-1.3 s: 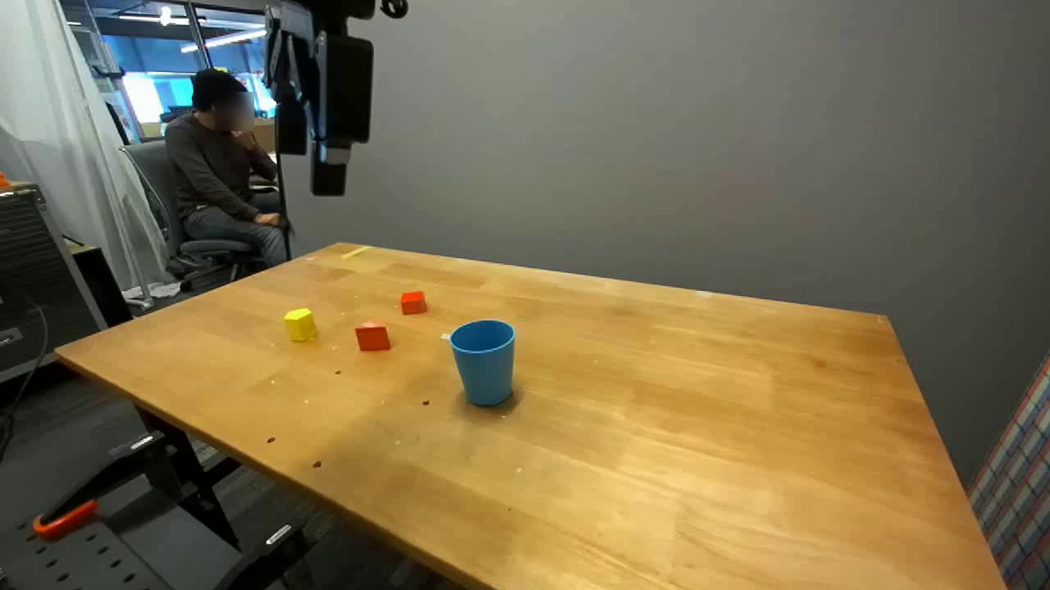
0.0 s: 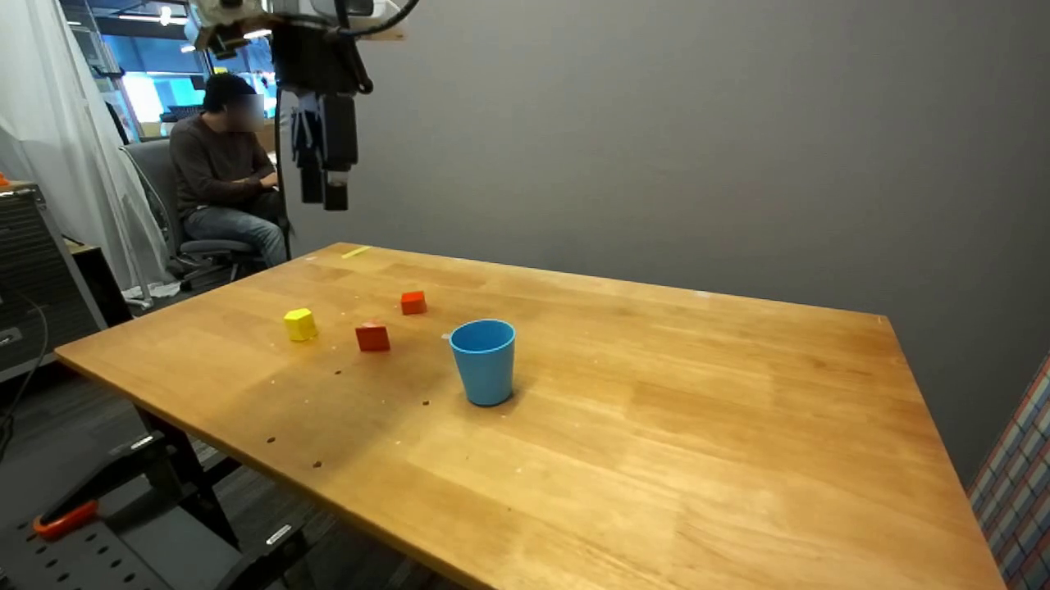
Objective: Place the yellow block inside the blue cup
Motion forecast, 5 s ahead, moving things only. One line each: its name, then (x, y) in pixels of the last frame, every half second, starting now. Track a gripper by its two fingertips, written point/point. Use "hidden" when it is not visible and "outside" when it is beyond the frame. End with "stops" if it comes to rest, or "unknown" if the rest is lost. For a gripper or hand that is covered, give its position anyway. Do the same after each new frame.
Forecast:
yellow block: (300, 325) (300, 325) (300, 325) (300, 325) (300, 325) (323, 301) (346, 278) (376, 266) (421, 279) (466, 292) (493, 306)
gripper: (337, 210)/(315, 205) (354, 256)/(328, 258) (344, 294)/(313, 294) (331, 311)/(301, 307) (329, 325)/(299, 320) (307, 340)/(288, 335) (310, 331)/(300, 328) (381, 261)/(375, 258) (443, 247)/(441, 242) (461, 294)/(467, 284) (467, 326)/(477, 315)

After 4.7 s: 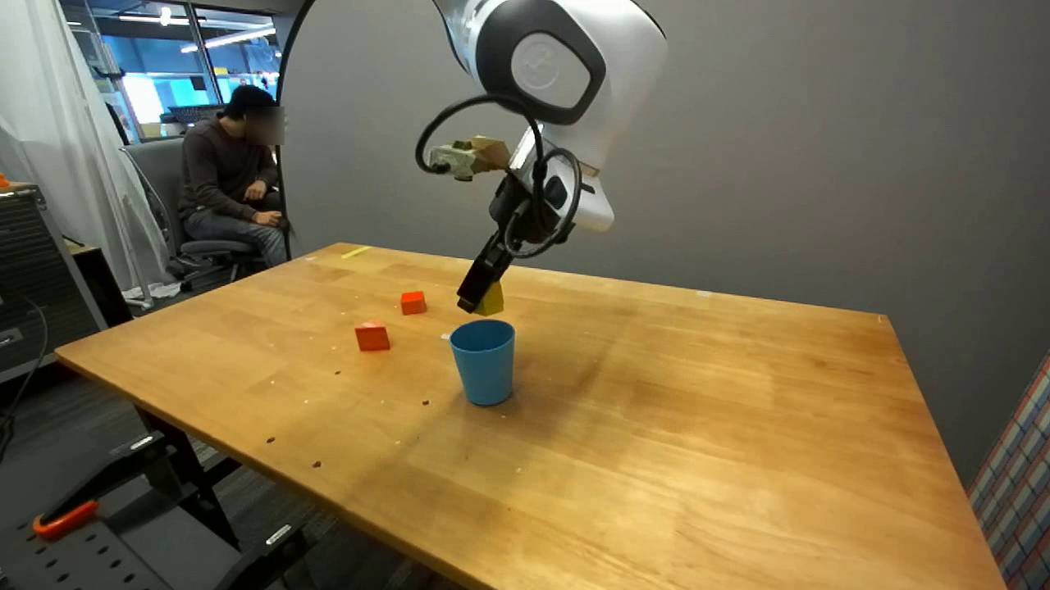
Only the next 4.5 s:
yellow block: (487, 298) (498, 314) (481, 319) (470, 321) (459, 323) hidden hidden hidden hidden hidden
gripper: (461, 317)/(470, 306) (471, 327)/(482, 316) (456, 331)/(470, 320) (437, 328)/(451, 316) (429, 337)/(445, 322) (424, 340)/(457, 305) (407, 275)/(420, 255) (354, 148)/(348, 167) (426, 32)/(380, 77) (475, 28)/(411, 69)

